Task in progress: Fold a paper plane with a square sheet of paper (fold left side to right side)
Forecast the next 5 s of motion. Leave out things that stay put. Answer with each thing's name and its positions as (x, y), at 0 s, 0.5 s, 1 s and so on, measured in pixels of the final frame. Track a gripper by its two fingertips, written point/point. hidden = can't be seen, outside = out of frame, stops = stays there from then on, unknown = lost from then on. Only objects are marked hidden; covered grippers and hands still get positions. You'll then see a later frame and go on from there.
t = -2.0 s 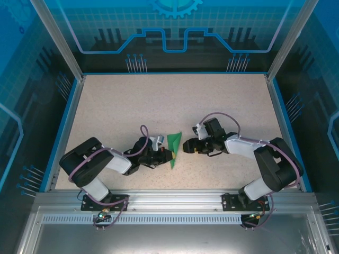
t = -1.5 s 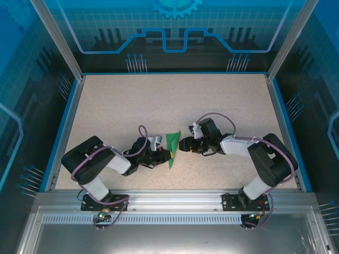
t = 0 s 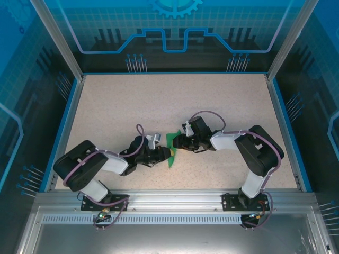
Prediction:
robot's left gripper: (171, 154)/(173, 153) (162, 147)/(164, 145) (167, 147)/(169, 145) (169, 145)/(171, 143) stops
robot's right gripper: (173, 145)/(179, 146) (173, 145)/(179, 146) (173, 145)/(179, 146) (173, 145)/(179, 146) (173, 145)/(178, 146) (173, 142)/(181, 144) (172, 133)/(184, 137) (169, 130)/(181, 134) (167, 131)/(179, 135) (165, 132)/(179, 136) (165, 133)/(179, 136)

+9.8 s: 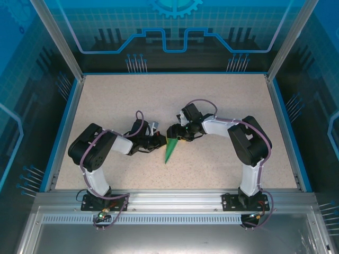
robot's left gripper: (168, 142)/(168, 142) (168, 142)/(168, 142) (168, 142)/(168, 142) (168, 142)/(168, 142) (168, 142)/(168, 142) (168, 142)/(168, 142) (160, 145)/(162, 144) (168, 152)/(171, 151) (175, 152)/(179, 150) (172, 152)/(177, 151) (171, 153)/(176, 152)

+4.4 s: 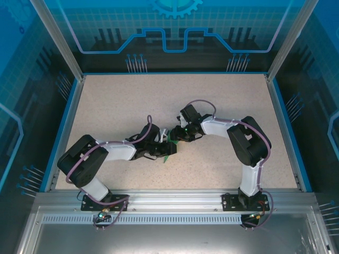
robot's right gripper: (172, 139)/(178, 140) (172, 139)/(178, 140) (172, 139)/(178, 140) (172, 138)/(176, 138) (169, 142)/(173, 143) (168, 140)/(172, 141) (168, 139)/(172, 139) (171, 134)/(174, 134) (175, 126)/(179, 127) (180, 123)/(183, 124) (169, 141)/(172, 141)

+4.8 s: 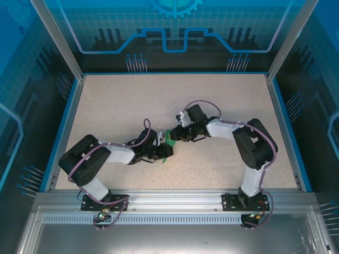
green folded paper plane: (171, 141) (171, 141) (171, 142) (171, 142) (171, 142) (171, 142) (171, 142) (171, 142) (171, 142) (170, 144) (168, 148)
robot's left gripper: (170, 154)/(173, 153) (169, 153)/(173, 152) (169, 156)/(173, 154) (168, 159)/(172, 157) (167, 160)/(171, 158) (166, 161)/(170, 160) (163, 165)/(167, 164) (171, 155)/(175, 154) (171, 156)/(175, 155) (170, 160)/(174, 160) (166, 166)/(171, 165)

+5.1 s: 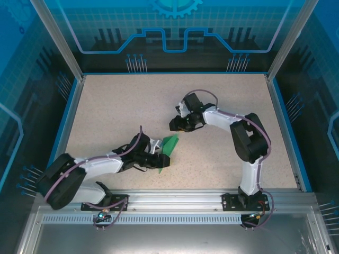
green folded paper plane: (168, 149) (168, 151) (166, 149) (164, 146) (178, 151) (178, 151) (178, 151) (180, 137) (183, 128) (185, 122) (185, 122)
robot's left gripper: (165, 165)/(171, 164) (150, 144)/(160, 144) (145, 145)/(156, 144) (139, 142)/(150, 141) (140, 142)/(153, 141) (140, 140)/(156, 138) (136, 141)/(151, 140) (136, 143)/(151, 142) (139, 146)/(154, 147) (139, 146)/(154, 147) (139, 142)/(154, 141)
robot's right gripper: (170, 130)/(176, 130) (169, 141)/(182, 141) (171, 153)/(172, 153) (174, 149)/(174, 149) (186, 152)/(190, 152) (178, 151)/(187, 148) (174, 159)/(182, 157) (179, 151)/(180, 151) (186, 125)/(187, 125) (185, 128)/(187, 128) (184, 128)/(188, 127)

